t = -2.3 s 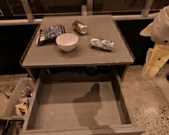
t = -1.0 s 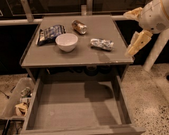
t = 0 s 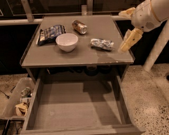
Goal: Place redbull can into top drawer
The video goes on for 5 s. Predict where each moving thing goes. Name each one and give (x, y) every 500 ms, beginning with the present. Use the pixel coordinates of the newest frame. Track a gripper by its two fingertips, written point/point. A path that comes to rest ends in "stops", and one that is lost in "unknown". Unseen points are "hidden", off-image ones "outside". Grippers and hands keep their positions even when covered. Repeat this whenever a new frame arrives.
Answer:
silver redbull can: (102, 44) (102, 44) (102, 44) (102, 44) (102, 44) (102, 44) (102, 44) (102, 45) (102, 46) (106, 44) (113, 47)
robot gripper: (120, 52)/(119, 14) (115, 51)/(113, 16) (108, 51)/(106, 19) (103, 51)/(102, 23) (102, 53)/(101, 28) (102, 56)/(102, 32) (101, 55)/(101, 36) (100, 52)/(101, 39) (100, 50)/(100, 40) (104, 48)/(105, 37) (111, 52)/(111, 40)

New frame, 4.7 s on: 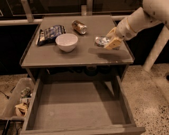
silver redbull can: (107, 43) (116, 51) (116, 66) (110, 81) (103, 87) (97, 91) (90, 94) (86, 97) (85, 98) (84, 100) (85, 102)
robot gripper: (105, 48)/(106, 36) (113, 57)/(114, 43) (113, 73)/(113, 58) (107, 88)/(107, 74) (100, 94)/(101, 81) (94, 97)/(95, 84) (87, 100)/(88, 89) (83, 103)/(86, 91) (82, 105)/(84, 93) (82, 106)/(83, 95) (83, 111)/(84, 91)

